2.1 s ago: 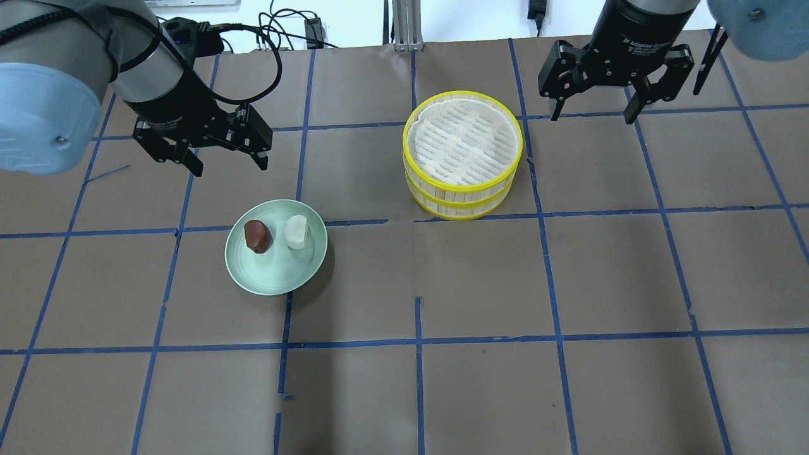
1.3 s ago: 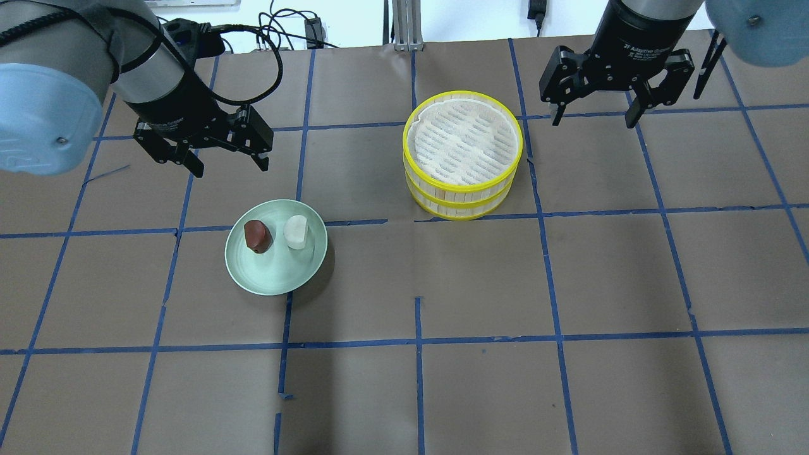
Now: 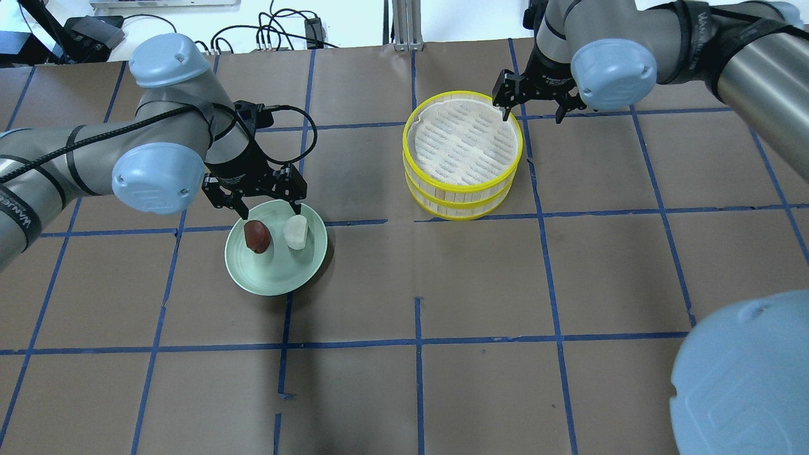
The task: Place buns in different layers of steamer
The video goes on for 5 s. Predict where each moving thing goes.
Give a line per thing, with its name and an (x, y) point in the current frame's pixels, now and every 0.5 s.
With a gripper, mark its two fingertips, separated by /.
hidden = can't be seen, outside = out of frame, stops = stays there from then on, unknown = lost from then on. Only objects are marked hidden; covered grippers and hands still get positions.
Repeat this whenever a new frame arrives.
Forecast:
white bun: (296, 231) (296, 231) (295, 232) (296, 231) (302, 211) (314, 185) (358, 168) (422, 156) (446, 153) (458, 149) (447, 146)
yellow-rimmed steamer layer: (463, 145) (463, 145) (462, 145) (461, 143) (463, 131) (517, 113) (582, 112) (641, 123) (651, 128) stops
robot's left gripper: (249, 217)/(298, 212) (257, 231)/(304, 226) (270, 231)/(313, 226) (285, 232)/(307, 229) (297, 210)/(302, 210) (305, 181)/(310, 180) (347, 159)/(351, 158) (419, 149)/(422, 148) (442, 148)/(445, 147) (454, 145)/(466, 142) (440, 144)/(480, 132)
robot's right gripper: (506, 117)/(555, 120) (498, 131)/(544, 136) (503, 142)/(532, 145) (513, 145)/(519, 146) (517, 138)/(521, 138) (560, 111)/(564, 111) (661, 104)/(665, 104) (705, 114)/(710, 114) stops

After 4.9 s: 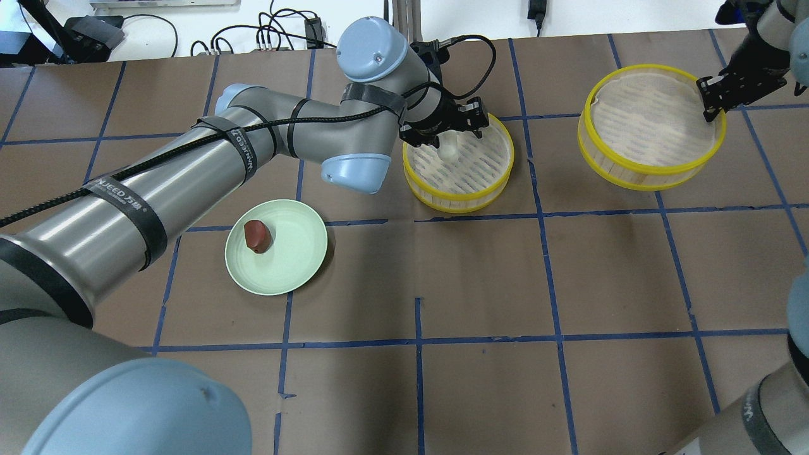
white bun: (450, 147) (452, 150) (470, 162) (470, 162) hidden hidden hidden hidden hidden hidden hidden
brown bun: (258, 236) (258, 236) (258, 236) (258, 236) (258, 236) (258, 236) (260, 238) (264, 237) (282, 213) (319, 180) (338, 166)
yellow-rimmed steamer layer: (652, 128) (652, 127) (651, 125) (583, 117) (488, 121) (458, 130) stops
robot's left gripper: (443, 144)/(477, 134) (437, 145)/(481, 130) (426, 143)/(471, 132) (334, 167)/(379, 166) (256, 209)/(300, 214) (241, 226)/(285, 231) (248, 227)/(280, 230) (263, 232)/(268, 232) (281, 207)/(283, 207) (317, 170)/(320, 169) (334, 158)/(337, 157)
robot's right gripper: (708, 117)/(712, 117) (707, 118)/(712, 118) (706, 115)/(711, 115) (635, 109)/(640, 109) (534, 124)/(538, 125) (510, 140)/(514, 140) stops

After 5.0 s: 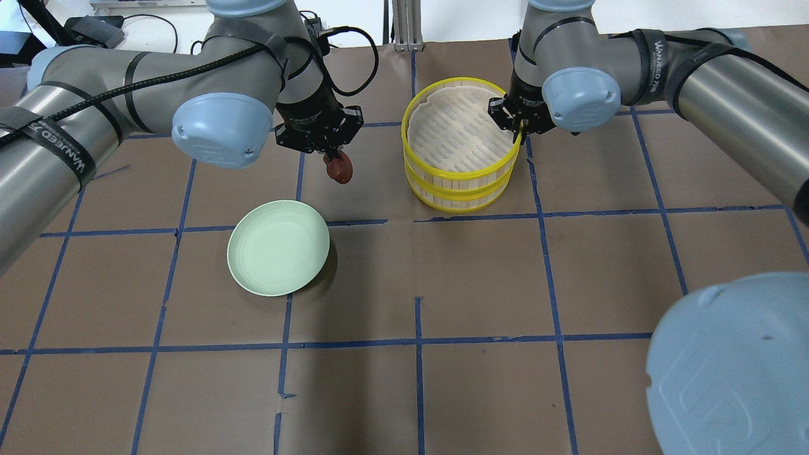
brown bun: (338, 166) (350, 164) (365, 161) (396, 157) (435, 154) (438, 158) (441, 162) stops
robot's left gripper: (334, 158)/(337, 157) (345, 156)/(348, 156) (358, 152)/(361, 151) (394, 151)/(397, 150) (439, 141)/(442, 140) (449, 134)/(468, 125) (419, 127)/(468, 110) (297, 111)/(350, 102) (226, 166)/(284, 155) (202, 187)/(263, 181) (195, 182)/(257, 176)
robot's right gripper: (516, 140)/(521, 140) (514, 143)/(520, 144) (509, 141)/(530, 144) (545, 115)/(598, 122) (570, 116)/(639, 123) (555, 135)/(624, 141) (556, 132)/(625, 137) (555, 120)/(622, 125) (554, 113)/(621, 117) (551, 109)/(618, 114) (549, 107)/(616, 111)

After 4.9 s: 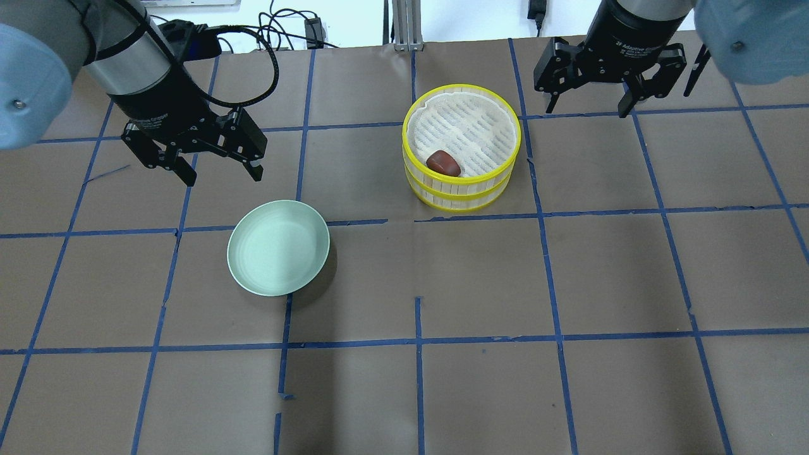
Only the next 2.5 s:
robot's left gripper: (197, 183)/(258, 177) (194, 181)/(255, 177) (164, 177)/(229, 176) stops
robot's right gripper: (550, 108)/(617, 113) (549, 105)/(615, 109) (546, 101)/(613, 106) (544, 102)/(611, 106) (539, 105)/(605, 109) (528, 111)/(593, 113)

